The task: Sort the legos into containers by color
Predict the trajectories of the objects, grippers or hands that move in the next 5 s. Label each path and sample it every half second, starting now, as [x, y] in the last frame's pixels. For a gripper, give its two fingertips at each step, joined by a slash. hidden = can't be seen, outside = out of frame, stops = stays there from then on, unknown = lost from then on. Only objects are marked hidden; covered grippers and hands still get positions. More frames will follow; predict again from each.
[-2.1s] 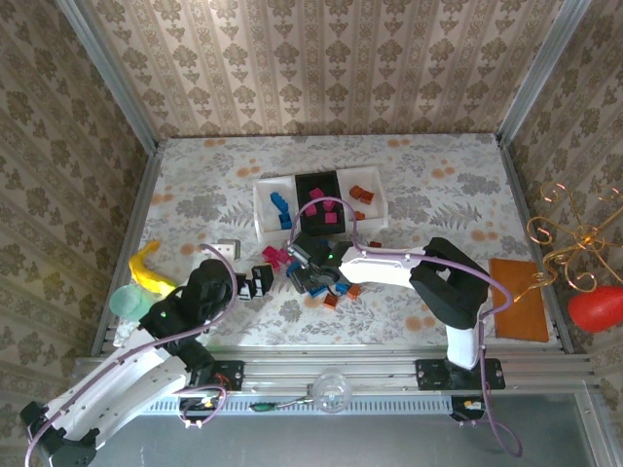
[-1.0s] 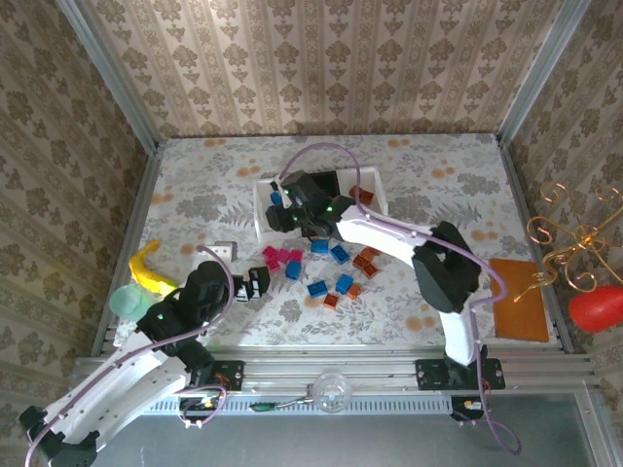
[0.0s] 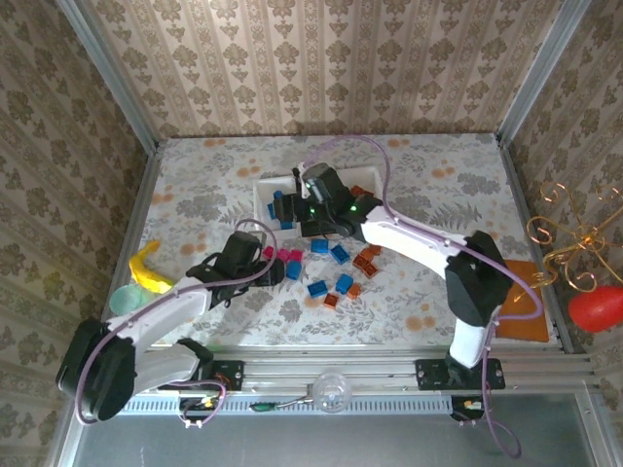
orange lego brick: [331, 301] [331, 301] [331, 301] [331, 301] [331, 301] [331, 301] [331, 301] [324, 303] [314, 306] stops
robot's left gripper: [258, 268]/[279, 268] [260, 261]/[278, 259] [262, 263]/[276, 261] [262, 261]/[272, 260] [307, 187]/[318, 187] [315, 179]/[337, 179] [295, 215]/[325, 220] [273, 241]/[304, 245] [270, 243]/[301, 245] [272, 252]/[301, 254] [275, 273]/[304, 279]
robot's right gripper: [279, 206]/[301, 201] [311, 228]/[333, 223] [321, 224]/[344, 220] [328, 225]/[351, 221] [343, 238]/[366, 236] [355, 261]/[378, 260] [349, 285]/[372, 283] [341, 294]/[360, 287] [347, 293]/[357, 289] [355, 239]/[366, 237] [353, 194]/[364, 195]

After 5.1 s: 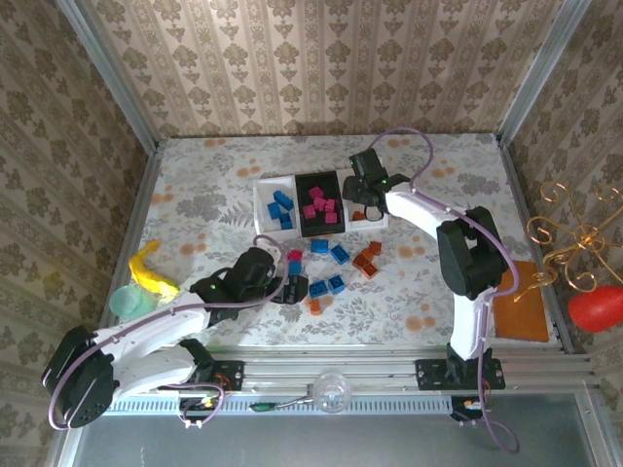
orange lego brick: [314, 306] [314, 306] hidden hidden hidden hidden hidden hidden [365, 214] stops
robot's left gripper: [276, 276]/[304, 283] [292, 298]/[317, 310] [305, 301]/[324, 312] [304, 303]/[318, 311] [305, 302]/[316, 309] [307, 284]/[317, 290] [341, 195]/[351, 198] [359, 181]/[371, 183] [339, 175]/[364, 179] [282, 217]/[312, 222] [246, 257]/[278, 260]
robot's right gripper: [350, 190]/[366, 192] [348, 200]/[370, 203] [355, 211]/[378, 214] [357, 215]/[381, 218] [358, 217]/[381, 220] [362, 223]/[386, 226] [371, 238]/[395, 242] [364, 246]/[387, 248] [334, 270]/[357, 265] [329, 285]/[350, 279] [333, 279]/[343, 276]

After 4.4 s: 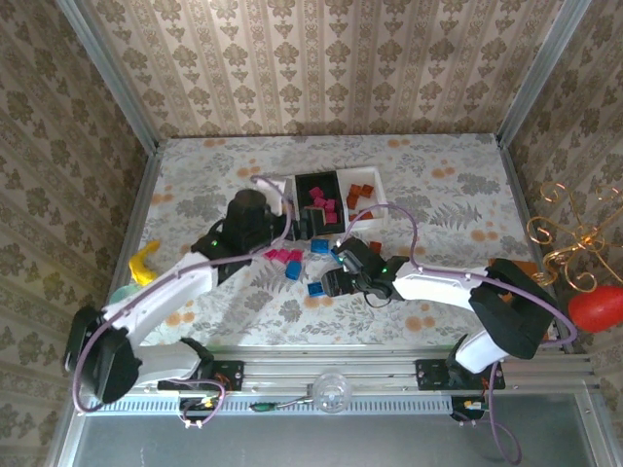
blue lego brick: [293, 270] [293, 270] [293, 270] [293, 270] [293, 270] hidden hidden hidden hidden [281, 209] hidden
robot's left gripper: [292, 206]/[322, 211] [251, 251]/[282, 254] [235, 272]/[266, 273] [238, 282]/[268, 280] [249, 280]/[276, 279] [284, 264]/[303, 269] [285, 267]/[301, 272] [290, 269]/[300, 272] [276, 216]/[286, 217] [269, 197]/[285, 195] [270, 191]/[302, 191]
robot's right gripper: [328, 283]/[350, 277] [335, 283]/[345, 280] [290, 227]/[299, 224] [266, 203]/[280, 201] [277, 203]/[298, 199] [310, 225]/[333, 219] [320, 229]/[343, 224] [326, 225]/[349, 220] [332, 233]/[355, 229] [338, 242]/[361, 239] [342, 260]/[366, 256]

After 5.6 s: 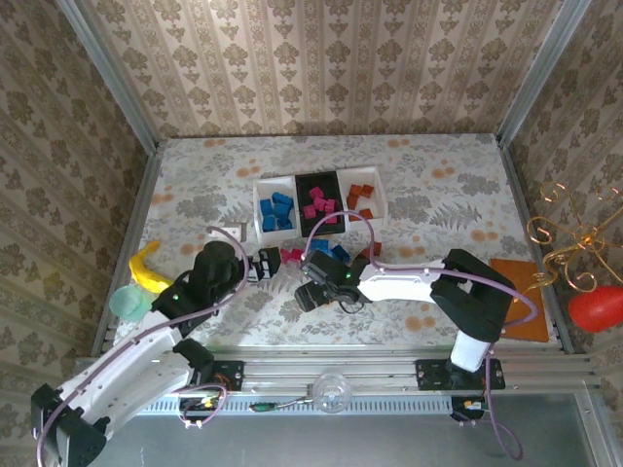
robot's left gripper: [241, 248]/[274, 249] [231, 259]/[265, 258] [229, 262]/[263, 260] [232, 265]/[265, 262] [237, 265]/[270, 264] [243, 264]/[276, 263] [243, 265]/[275, 263] [245, 265]/[277, 264] [250, 267]/[282, 266] [253, 266]/[279, 265] [251, 255]/[270, 252]
robot's right gripper: [305, 296]/[330, 283] [309, 290]/[324, 282] [280, 226]/[295, 220] [264, 199]/[288, 194] [289, 215]/[315, 209] [350, 264]/[377, 260] [361, 272]/[380, 269] [356, 273]/[366, 271] [351, 200]/[361, 200] [342, 191]/[366, 193] [337, 211]/[362, 211]

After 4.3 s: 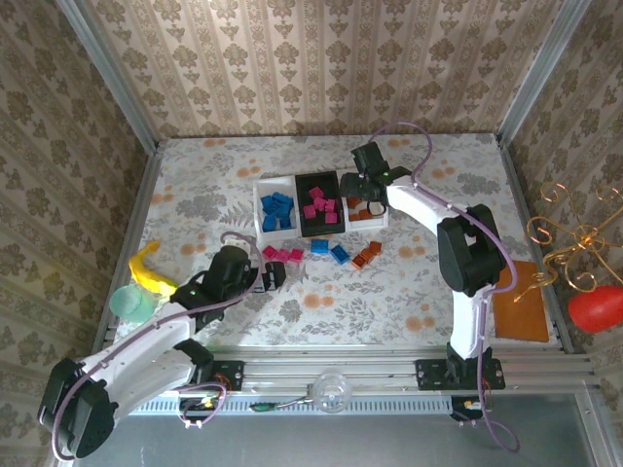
pink lego brick: [270, 252] [267, 253] [264, 255] [263, 256] hidden hidden hidden hidden hidden hidden [310, 194]
robot's left gripper: [249, 268]/[280, 267] [254, 259]/[276, 257] [249, 250]/[265, 247] [250, 281]/[265, 280] [246, 265]/[267, 262] [253, 257]/[269, 256] [261, 252]/[269, 252] [311, 197]/[318, 197] [314, 186]/[332, 187] [289, 200]/[321, 203] [248, 237]/[281, 238]
robot's right gripper: [347, 188]/[370, 190] [334, 207]/[359, 207] [339, 212]/[364, 212] [341, 214]/[365, 214] [340, 214]/[365, 214] [341, 213]/[366, 213] [342, 215]/[366, 215] [353, 235]/[378, 236] [348, 252]/[372, 249] [332, 254]/[354, 248] [331, 259]/[348, 253]

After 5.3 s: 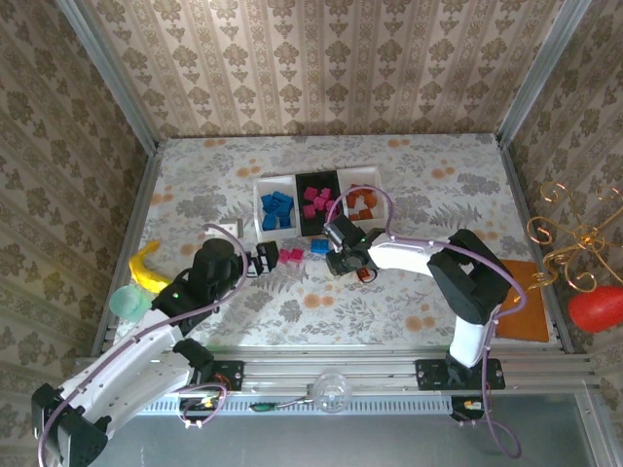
blue lego brick: hidden [301, 225] [267, 193] stops
orange lego brick: [362, 273] [362, 273] [362, 273] [362, 273] [362, 273] hidden hidden hidden hidden hidden [363, 198]
robot's left gripper: [237, 244]/[271, 243] [228, 262]/[261, 258] [229, 273]/[261, 268] [232, 275]/[265, 270] [245, 270]/[277, 267] [250, 269]/[281, 266] stops
robot's right gripper: [334, 264]/[344, 260] [299, 236]/[307, 232] [266, 200]/[275, 198] [273, 204]/[296, 198] [324, 238]/[351, 233] [353, 282]/[377, 279] [355, 273]/[369, 271] [354, 214]/[365, 214] [347, 191]/[371, 193] [352, 230]/[379, 233] [356, 247]/[378, 251]

